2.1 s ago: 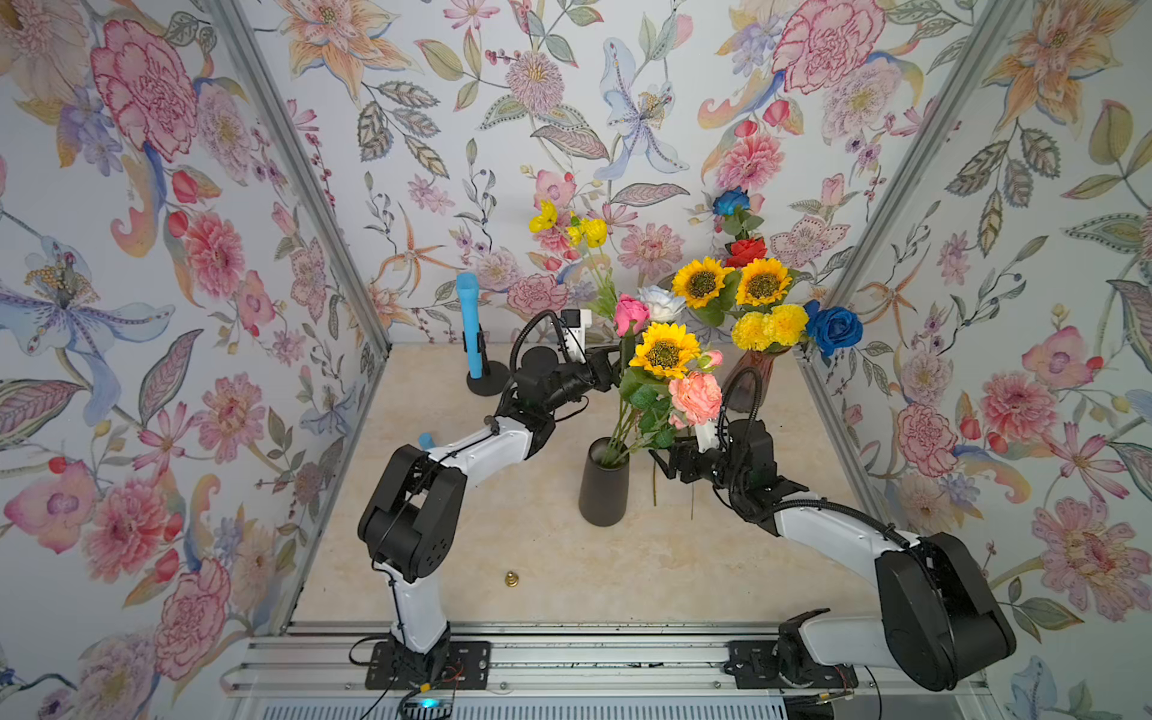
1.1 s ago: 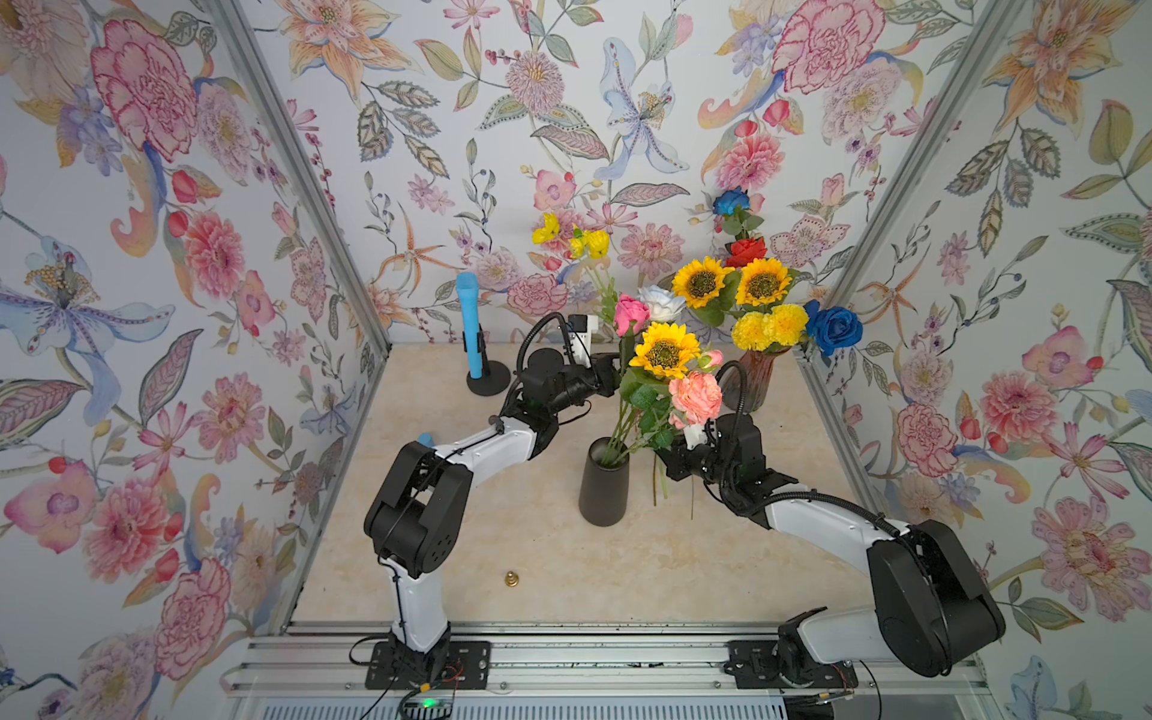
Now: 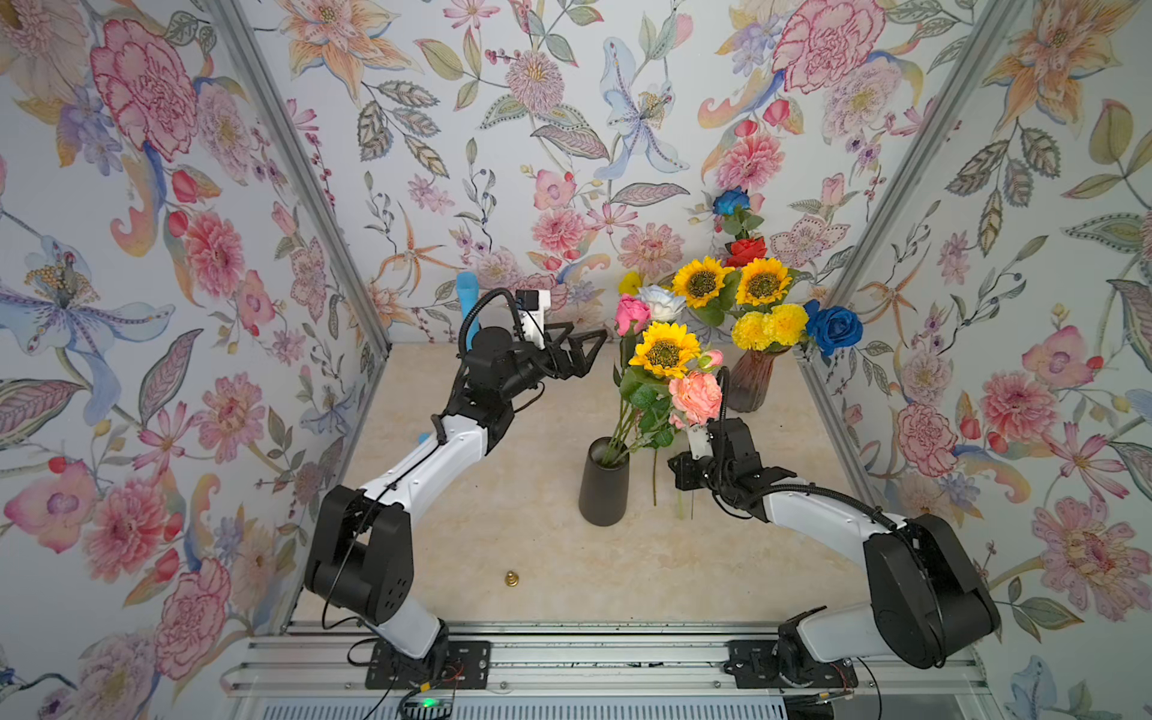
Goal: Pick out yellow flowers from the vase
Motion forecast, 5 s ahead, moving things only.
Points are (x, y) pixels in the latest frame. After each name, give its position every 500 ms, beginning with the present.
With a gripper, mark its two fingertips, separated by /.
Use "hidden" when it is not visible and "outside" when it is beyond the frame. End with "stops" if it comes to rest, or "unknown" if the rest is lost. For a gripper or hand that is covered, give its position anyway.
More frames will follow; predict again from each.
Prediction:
yellow blossom sprig: (655, 385) (671, 425) (677, 442) stops
robot's left gripper: (575, 326)/(606, 334) (532, 362)/(573, 373) (532, 391)/(574, 406) (564, 402)/(605, 430) (582, 407)/(622, 442) (591, 406)/(629, 445) (608, 415)/(628, 438) (615, 422)/(627, 437) (624, 431)/(632, 441) stops
robot's right gripper: (669, 464)/(672, 463) (675, 478)/(678, 478) (673, 483)/(676, 483) (671, 486)/(681, 485) (660, 483)/(693, 480) (684, 464)/(725, 468) stops

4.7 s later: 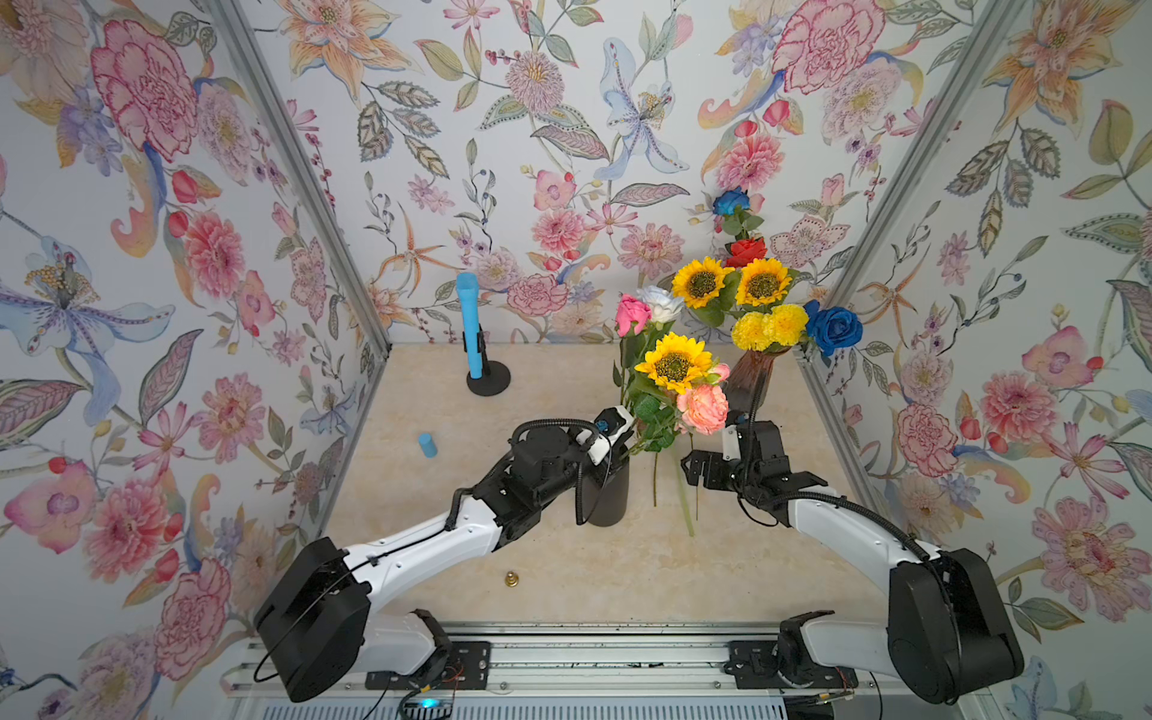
yellow sunflower with pale centre: (655, 403) (655, 398) (647, 375) (632, 341) (585, 262) (503, 202) (489, 231) (538, 280) (597, 307) (616, 318) (625, 325)
robot's left gripper: (631, 431)/(633, 433) (632, 429)/(634, 430) (627, 406)/(629, 408) (629, 387)/(631, 389) (608, 331)/(610, 333) (544, 266)/(546, 267) (521, 283)/(522, 284) (555, 316)/(556, 317) (616, 333)/(617, 334) (630, 343)/(630, 343) (632, 346)/(633, 346)
robot's right gripper: (683, 463)/(722, 468) (682, 463)/(722, 467) (682, 463)/(721, 467) (682, 463)/(721, 468) (682, 463)/(721, 468) (682, 463)/(721, 468) (681, 463)/(719, 467) (670, 455)/(705, 457) (657, 442)/(690, 440) (646, 430)/(668, 427) (650, 427)/(652, 427)

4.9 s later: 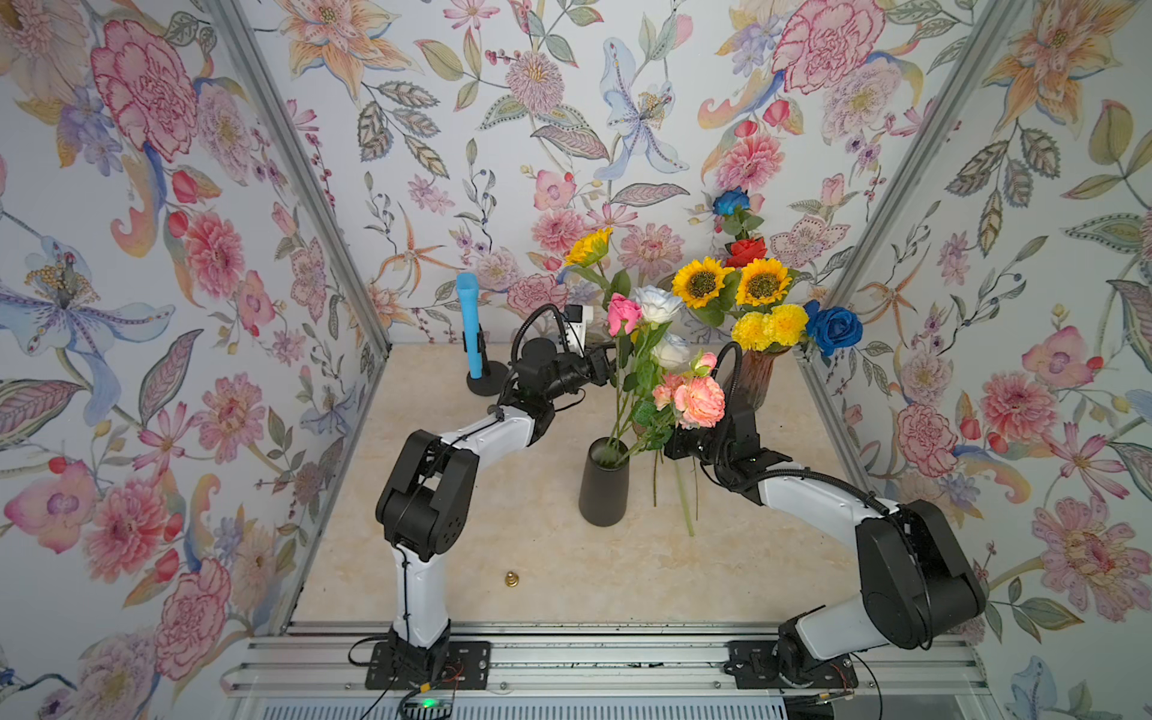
yellow sunflower with pale centre: (619, 322) (647, 335) (668, 360) (677, 406) (680, 426) stops
robot's left gripper: (632, 346)/(633, 346) (620, 350)/(644, 355) (575, 325)/(608, 333) (539, 367)/(577, 376) (528, 398)/(566, 407) (525, 397)/(564, 406) (523, 400)/(563, 408) stops
robot's right gripper: (652, 425)/(655, 425) (654, 430)/(655, 430) (674, 450)/(676, 450) (680, 480)/(681, 480) (680, 483)/(684, 483) (675, 483)/(691, 483) (677, 473)/(711, 473) (707, 470)/(751, 478) (703, 450)/(745, 457) (731, 406)/(766, 416) (703, 415)/(728, 421)

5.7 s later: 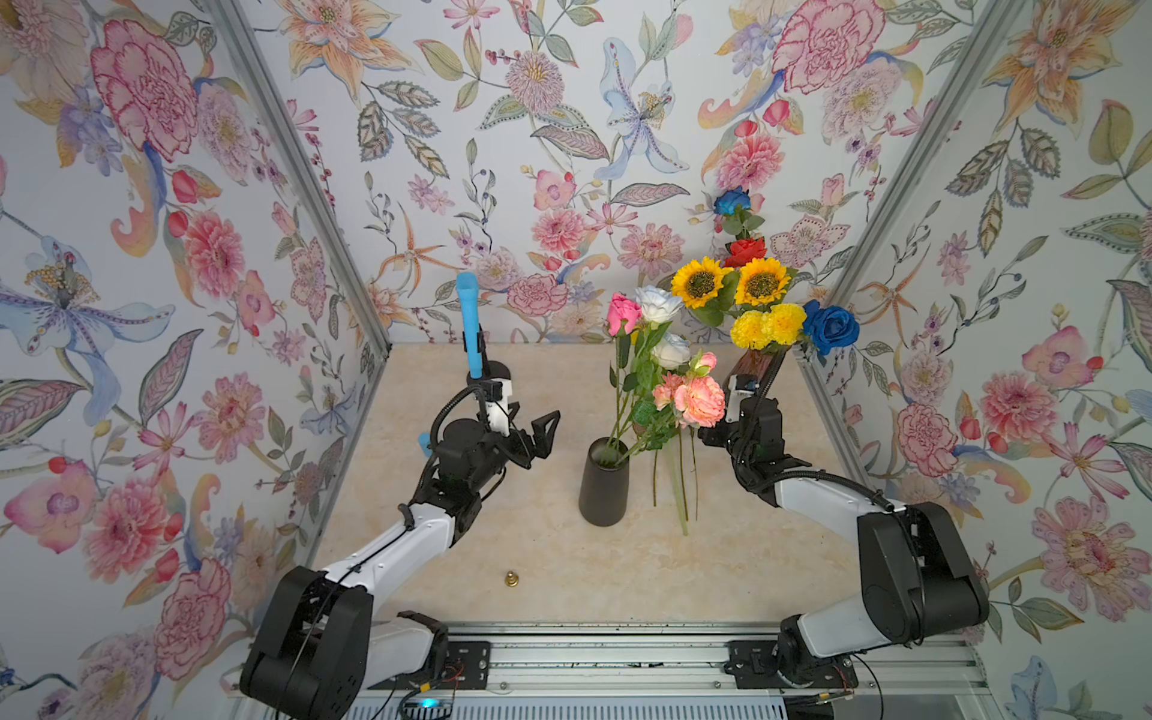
yellow sunflower with dark centre: (716, 319) (716, 319) (716, 319) (718, 321) (720, 323) (724, 326) (721, 325) (720, 324) (729, 315) (739, 308) (752, 299)
robot's right gripper: (700, 410)/(724, 413) (690, 412)/(713, 415) (695, 370)/(721, 368) (718, 371)/(747, 366) (756, 348)/(786, 347) (749, 348)/(775, 346) (729, 346)/(753, 341) (719, 320)/(745, 314) (726, 317)/(738, 314) (740, 312)/(747, 310) (755, 303)/(761, 302)

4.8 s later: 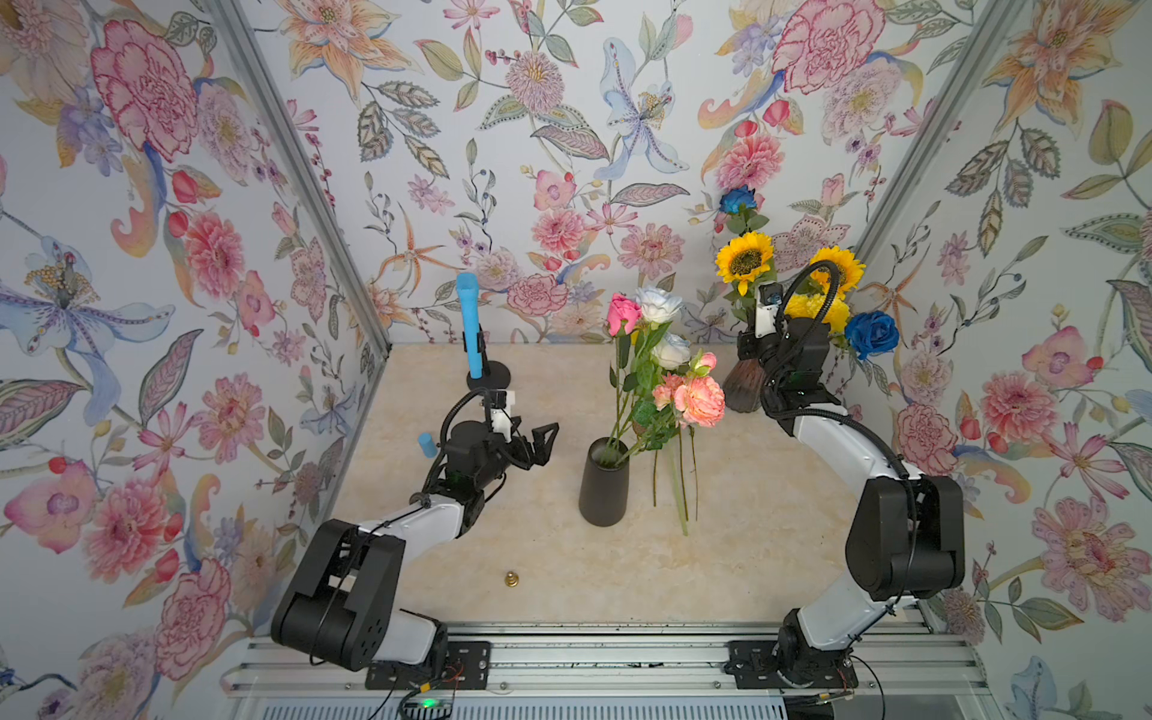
yellow sunflower with dark centre: (745, 304) (761, 292) (803, 262) (802, 248) (788, 234) (754, 253) (716, 281) (684, 302) (667, 292) (634, 292) (624, 294)
robot's left gripper: (521, 419)/(557, 426) (523, 416)/(558, 424) (526, 417)/(560, 428) (526, 418)/(560, 429) (525, 417)/(559, 429) (525, 417)/(559, 429) (525, 415)/(559, 427) (549, 383)/(579, 396) (574, 361)/(598, 376) (581, 369)/(600, 380) (590, 376)/(604, 385)
robot's right gripper: (747, 309)/(753, 308) (767, 294)/(773, 292) (783, 271)/(787, 270) (763, 270)/(766, 270) (747, 266)/(749, 265) (723, 296)/(725, 295) (691, 332)/(693, 332) (667, 339)/(668, 339) (643, 316)/(644, 316) (612, 310)/(613, 310) (601, 311)/(601, 311)

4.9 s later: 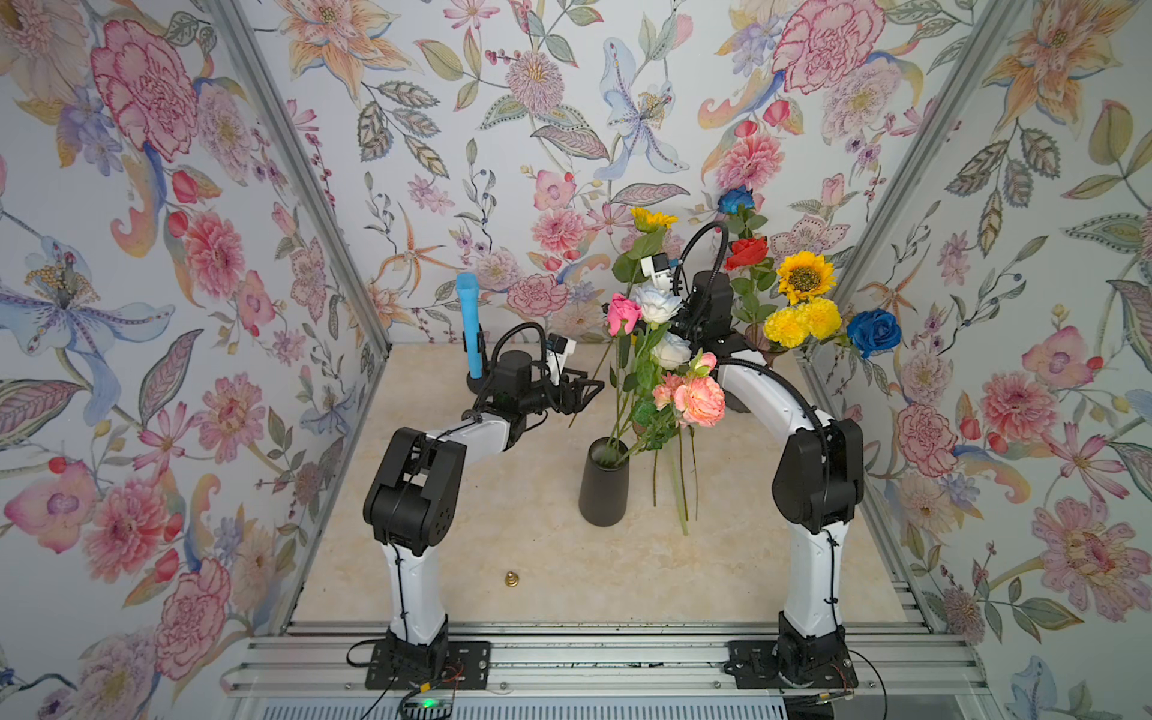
yellow sunflower with dark centre: (626, 292) (616, 302) (619, 299) (610, 297) (608, 299) (620, 297) (633, 314) (649, 362) (665, 409) (675, 437) (675, 437)
robot's left gripper: (588, 375)/(604, 384) (596, 382)/(599, 384) (604, 379)/(605, 380) (603, 373)/(604, 373) (602, 373)/(603, 373) (590, 367)/(615, 380) (565, 367)/(594, 379) (554, 372)/(586, 383) stops
robot's right gripper: (604, 308)/(605, 309) (597, 320)/(598, 320) (593, 326)/(602, 326) (593, 340)/(606, 340) (591, 339)/(597, 339) (596, 333)/(597, 333) (644, 346)/(646, 346) (668, 392)/(669, 392) (672, 429)/(674, 429) (666, 434)/(678, 432) (662, 431)/(693, 427)

